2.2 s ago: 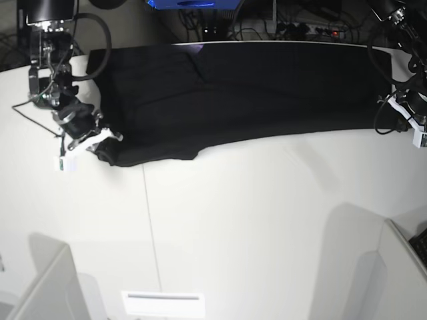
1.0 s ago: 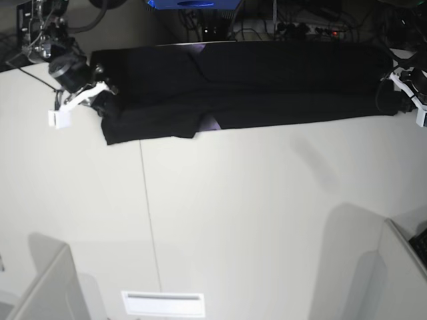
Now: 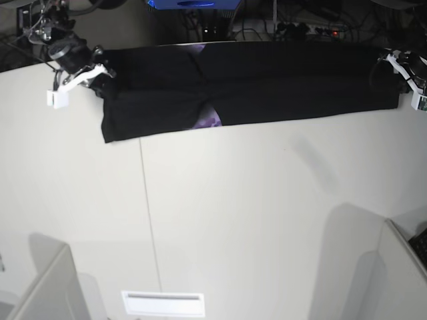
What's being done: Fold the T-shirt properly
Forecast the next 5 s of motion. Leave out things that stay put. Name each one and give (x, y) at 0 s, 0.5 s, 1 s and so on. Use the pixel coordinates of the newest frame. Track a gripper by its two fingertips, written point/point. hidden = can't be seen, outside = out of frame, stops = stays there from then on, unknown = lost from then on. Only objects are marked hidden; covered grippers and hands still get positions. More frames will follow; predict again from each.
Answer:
black T-shirt with sun print: (242, 86) (241, 85) (240, 85) (240, 85) (237, 88) (234, 91) (233, 107) (232, 119) stops
robot's left gripper: (399, 91)/(397, 90) (390, 80)/(389, 79) (385, 80)/(384, 79) (416, 80)/(398, 75) (402, 93)/(402, 93) (370, 88)/(370, 88) (364, 124)/(364, 124) (374, 149)/(374, 149) (420, 126)/(403, 128) (406, 118)/(384, 123) (384, 122)/(364, 127)
robot's right gripper: (109, 103)/(108, 102) (107, 99)/(107, 99) (105, 90)/(105, 90) (103, 101)/(95, 95) (126, 116)/(126, 116) (122, 116)/(122, 116) (116, 140)/(116, 140) (114, 161)/(114, 161) (132, 159)/(132, 159) (147, 147)/(147, 147) (147, 148)/(147, 148)

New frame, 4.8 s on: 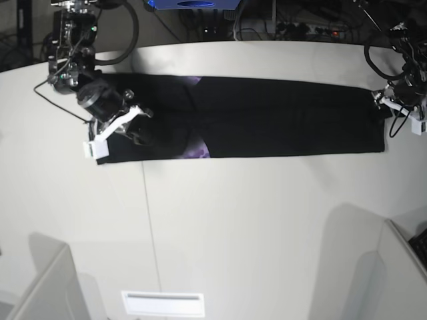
black T-shirt with sun print: (234, 119) (234, 119) (242, 116) (240, 115) (229, 115) (219, 115) (213, 115) (209, 115) stops
robot's left gripper: (393, 119)/(372, 124) (381, 122)/(370, 125) (384, 121)/(382, 121) (384, 116)/(382, 116) (342, 110)/(339, 109) (308, 114)/(305, 113) (276, 121)/(273, 120) (264, 121)/(261, 120) (256, 117)/(253, 116) (255, 120)/(253, 119) (255, 121)/(252, 120)

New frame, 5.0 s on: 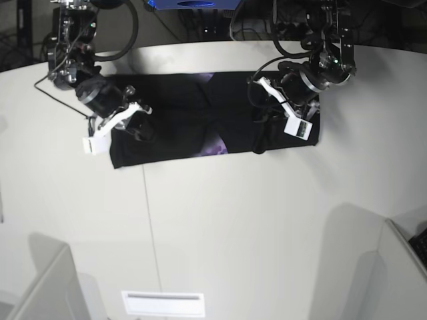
black T-shirt with sun print: (208, 115) (208, 115) (208, 115) (208, 115) (208, 115) (208, 115) (208, 115) (207, 115) (213, 115) (230, 114) (248, 111)
robot's left gripper: (255, 121)/(252, 120) (255, 121)/(253, 120) (263, 124)/(238, 114) (288, 131)/(283, 129) (360, 114)/(359, 114) (352, 103)/(352, 103) (344, 103)/(344, 103) (322, 111)/(321, 111) (298, 112)/(298, 112) (299, 111)/(299, 111) (299, 108)/(299, 108)
robot's right gripper: (148, 144)/(148, 144) (149, 144)/(149, 144) (149, 144)/(149, 144) (122, 141)/(120, 140) (99, 149)/(86, 142) (110, 137)/(97, 132) (136, 130)/(123, 126) (130, 125)/(128, 125) (152, 133)/(149, 131) (190, 130)/(188, 129) (240, 127)/(237, 126)

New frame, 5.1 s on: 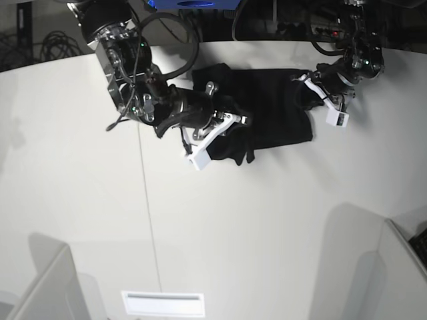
black T-shirt with sun print: (252, 111) (258, 109) (258, 110) (259, 110) (260, 109) (260, 109) (260, 108) (260, 108) (262, 107) stops
robot's left gripper: (299, 107)/(299, 106) (299, 102)/(299, 102) (299, 102)/(299, 102) (299, 102)/(299, 102) (312, 104)/(312, 104) (332, 88)/(332, 88) (364, 79)/(364, 79) (366, 80)/(366, 80) (366, 80)/(366, 80) (366, 81)/(366, 81) (344, 93)/(343, 93)
robot's right gripper: (247, 128)/(244, 127) (264, 129)/(261, 129) (265, 132)/(262, 132) (273, 131)/(270, 131) (280, 117)/(277, 118) (282, 119)/(279, 120) (293, 115)/(275, 120) (311, 110)/(292, 120) (321, 105)/(304, 116) (322, 130)/(303, 144) (212, 149)/(212, 149)

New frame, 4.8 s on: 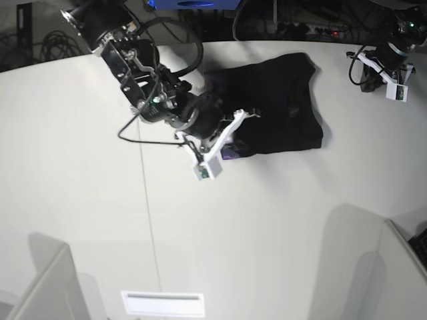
black T-shirt with sun print: (265, 107) (265, 107) (265, 107) (264, 107) (264, 107) (261, 105) (253, 109) (245, 109) (244, 113) (230, 107) (224, 105)
robot's left gripper: (361, 92)/(361, 91) (333, 101)/(308, 95) (319, 113)/(294, 107) (304, 115)/(282, 113) (295, 112)/(292, 112) (292, 119)/(288, 117) (267, 132)/(263, 128) (253, 137)/(252, 132) (241, 141)/(241, 136) (219, 133)/(220, 128) (214, 131)/(214, 126)
robot's right gripper: (247, 150)/(246, 150) (176, 144)/(176, 144) (171, 131)/(171, 130) (171, 131)/(171, 131) (164, 121)/(164, 121) (146, 92)/(145, 92) (139, 70)/(139, 70) (141, 61)/(141, 61) (153, 55)/(152, 55) (156, 57)/(156, 56) (157, 61)/(157, 61)

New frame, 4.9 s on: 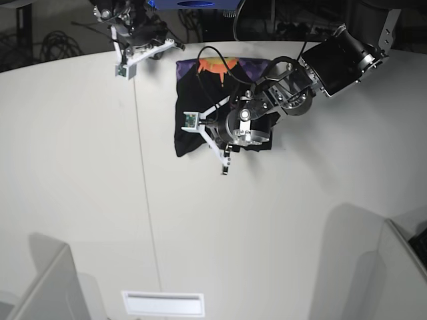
robot's left gripper: (214, 131)/(214, 126) (213, 131)/(214, 126) (211, 155)/(216, 127) (200, 171)/(207, 140) (243, 199)/(243, 199) (290, 160)/(290, 159) (299, 86)/(299, 86) (296, 41)/(296, 41) outside outside (277, 14)/(277, 14)
robot's right gripper: (158, 61)/(157, 61) (157, 63)/(157, 63) (157, 63)/(157, 62) (157, 62)/(157, 62) (147, 68)/(147, 68) (121, 80)/(120, 80) (103, 66)/(102, 66) (104, 28)/(103, 28) outside outside outside

